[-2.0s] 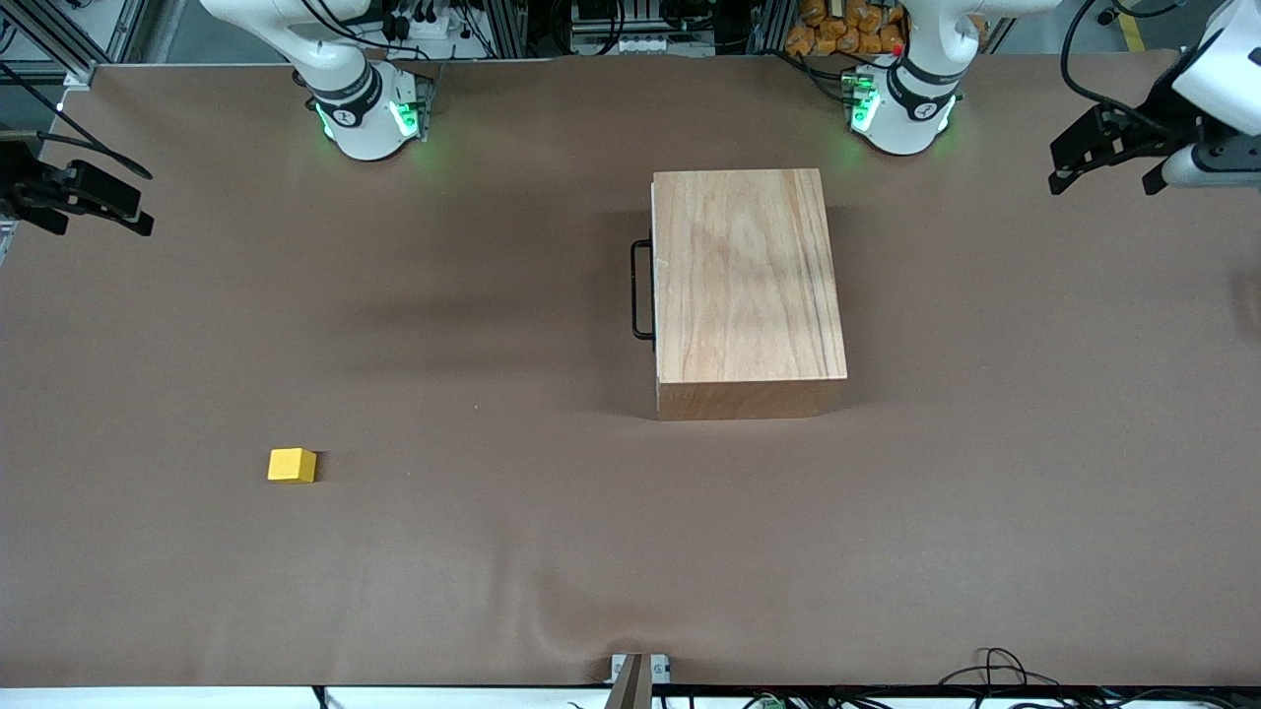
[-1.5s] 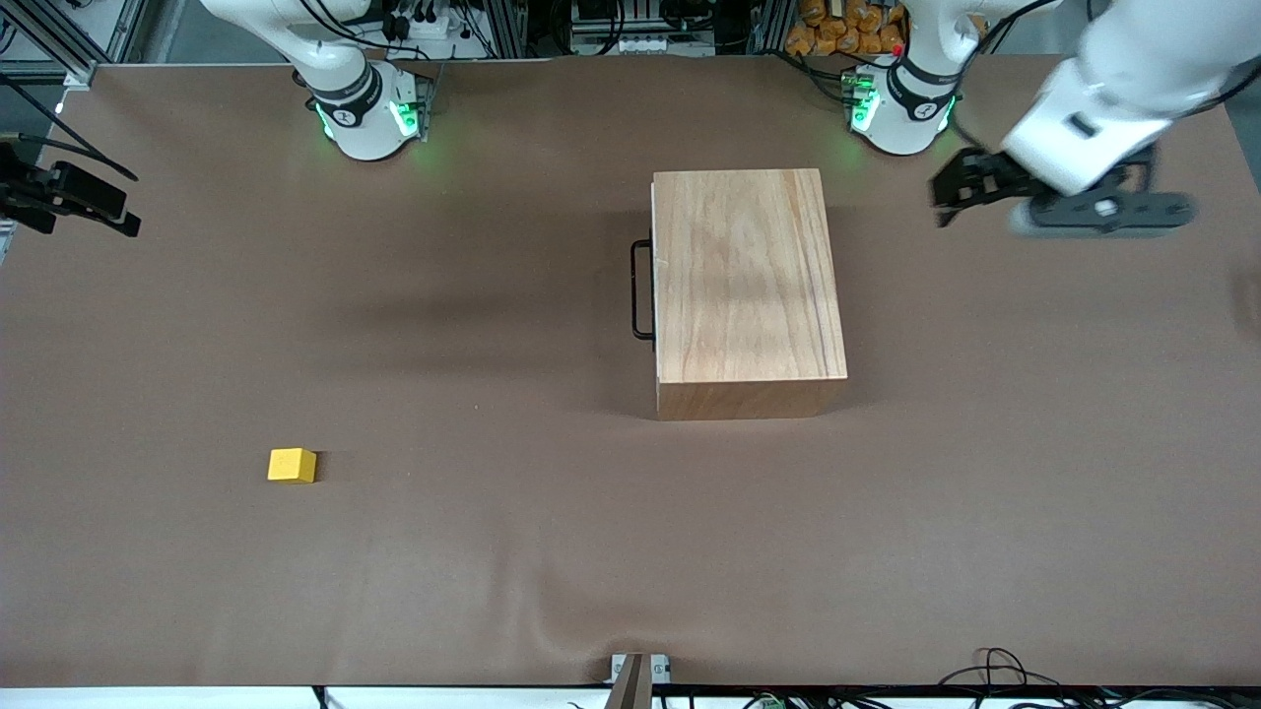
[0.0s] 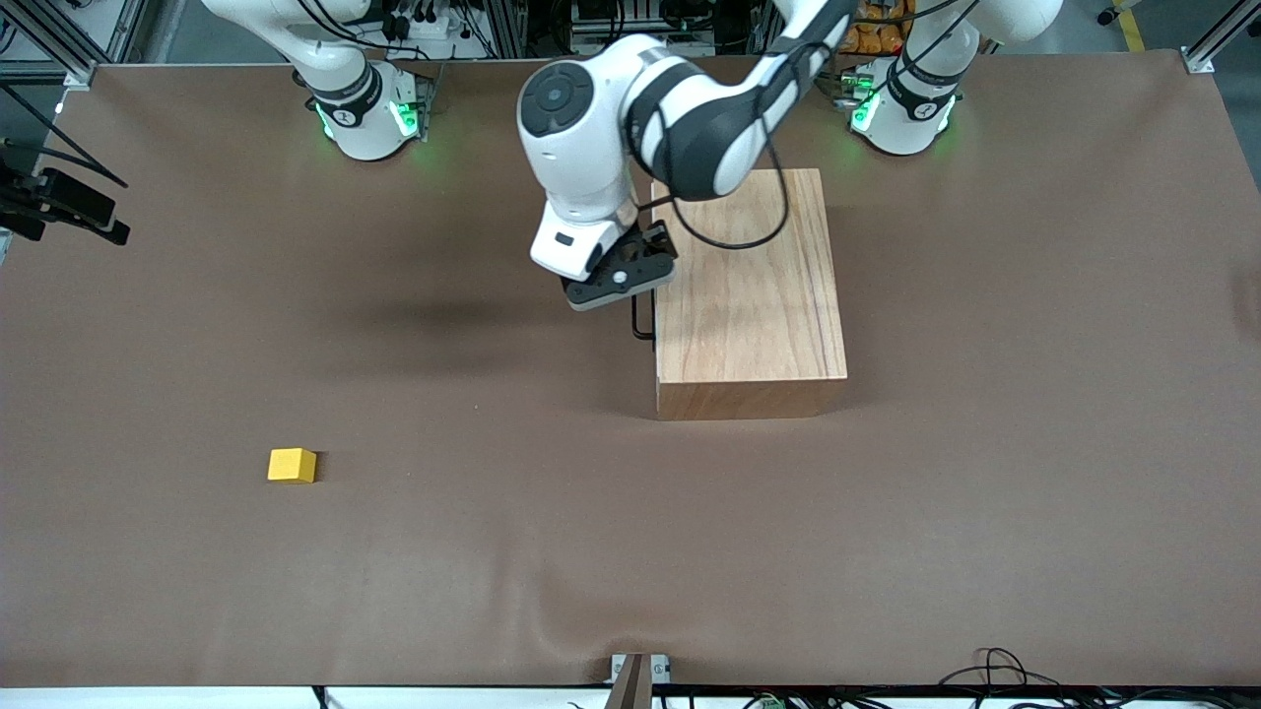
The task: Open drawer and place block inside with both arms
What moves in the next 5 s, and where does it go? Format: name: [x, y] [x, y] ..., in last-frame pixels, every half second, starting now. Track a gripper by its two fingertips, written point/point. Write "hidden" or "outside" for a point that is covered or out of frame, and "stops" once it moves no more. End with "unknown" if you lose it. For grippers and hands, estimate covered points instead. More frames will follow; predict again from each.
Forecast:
wooden drawer with black handle: [727, 289] [727, 289] [727, 289] [727, 289] [727, 289] [725, 289] [718, 289] [706, 289] [693, 290] [679, 291] [663, 291]
robot's left gripper: [592, 293]/[652, 273] [574, 286]/[630, 269] [580, 284]/[632, 274] [589, 283]/[639, 279] [591, 286]/[640, 282] [585, 289]/[635, 286] [572, 293]/[624, 291] [559, 294]/[611, 294] [544, 299]/[597, 301] [529, 294]/[582, 298] [519, 291]/[572, 298]
robot's right gripper: [47, 234]/[125, 238] [48, 232]/[127, 236] [41, 230]/[119, 235] [49, 232]/[124, 238] [50, 215]/[123, 222] [77, 198]/[147, 203] [116, 228]/[174, 234] [123, 298]/[175, 295] [166, 393]/[219, 382] [215, 431]/[267, 427] [201, 428]/[253, 428]

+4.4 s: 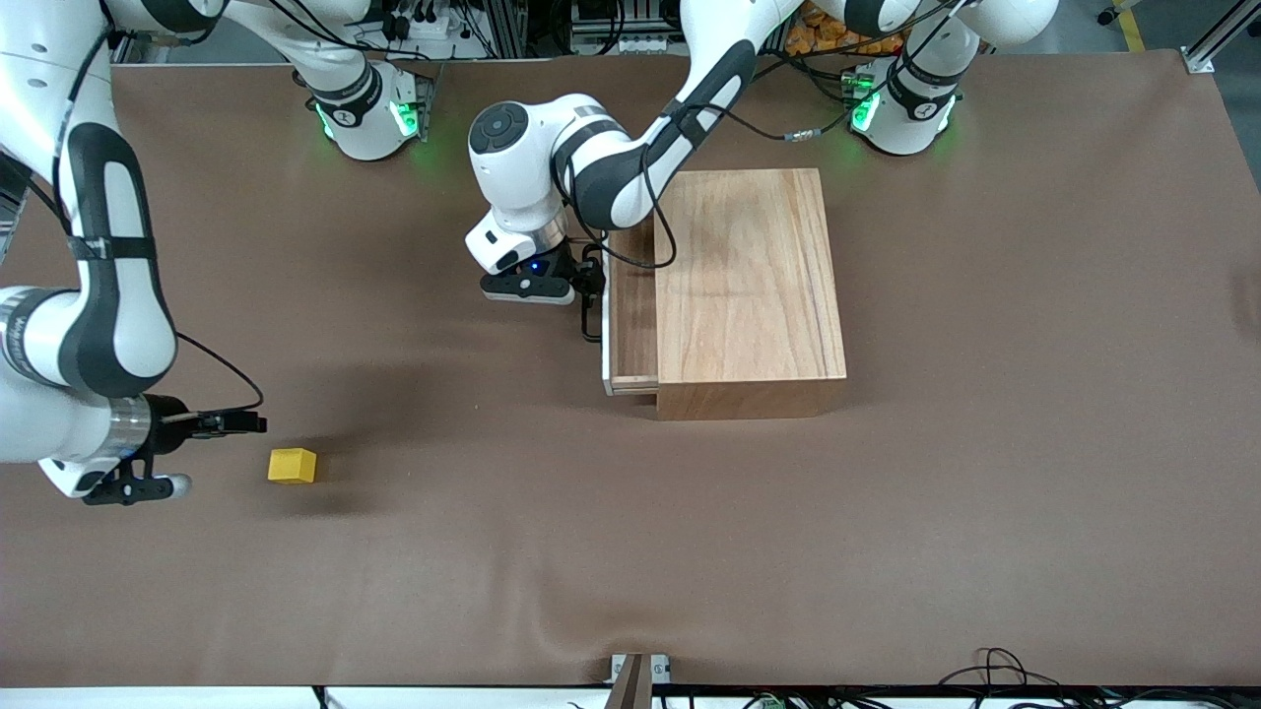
yellow block: [292, 465] [292, 465] [292, 465] [292, 465] [292, 465] [292, 465] [292, 465] [297, 460] [312, 428] [357, 370] [473, 311]
wooden drawer with black handle: [682, 291] [666, 291] [652, 291] stops
robot's left gripper: [531, 296]/[584, 300] [521, 292]/[574, 298] [503, 287]/[556, 296] [482, 280]/[536, 291] [467, 268]/[523, 281] [505, 223]/[574, 231] [752, 212]/[837, 197] [1047, 248]/[1133, 228] [1121, 228]/[1203, 209] [1088, 233]/[1171, 219] [1051, 231]/[1135, 226]
robot's right gripper: [210, 431]/[262, 425] [208, 429]/[260, 428] [186, 424]/[238, 424] [197, 450]/[248, 451] [257, 459]/[305, 462] [249, 468]/[300, 468] [263, 467]/[311, 467] [280, 461]/[310, 459] [297, 431]/[329, 432] [342, 368]/[376, 377] [453, 304]/[484, 324]

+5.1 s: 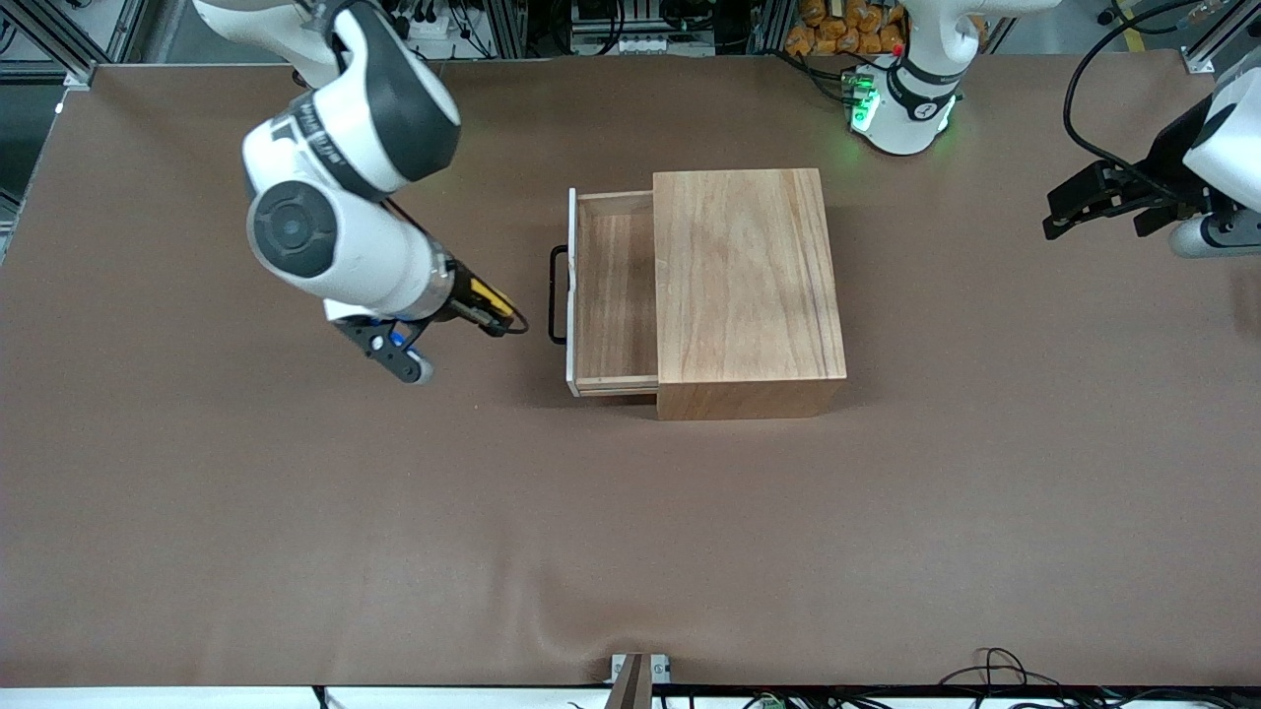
yellow block: [489, 303] [548, 309] [591, 309] [604, 313] stops
robot's right gripper: [468, 297]/[499, 319] [534, 296]/[554, 326] [585, 295]/[597, 326] [615, 296]/[622, 326] [606, 306]/[611, 336] [606, 295]/[613, 334] [602, 278]/[612, 331] [523, 287]/[547, 344] [387, 312]/[431, 356] [276, 316]/[330, 343] [155, 279]/[221, 283]

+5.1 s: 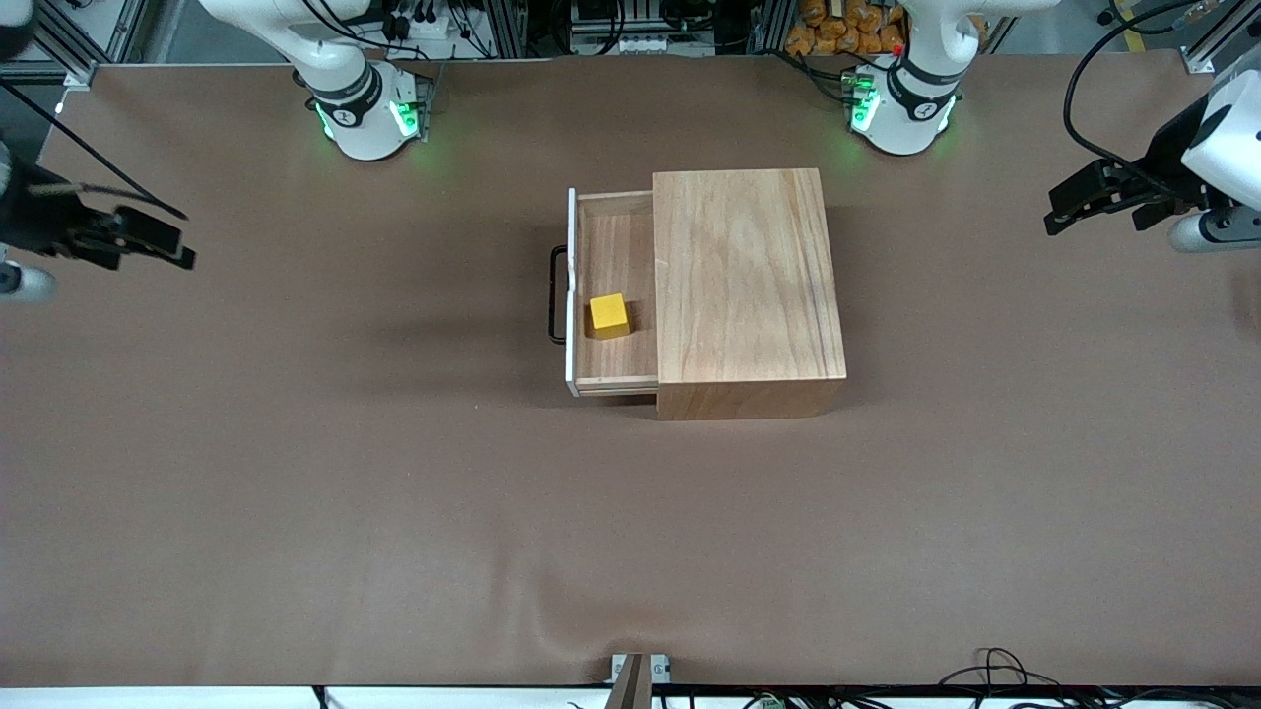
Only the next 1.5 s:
robot's right gripper: [120, 261]/[189, 260] [67, 220]/[143, 216] stops

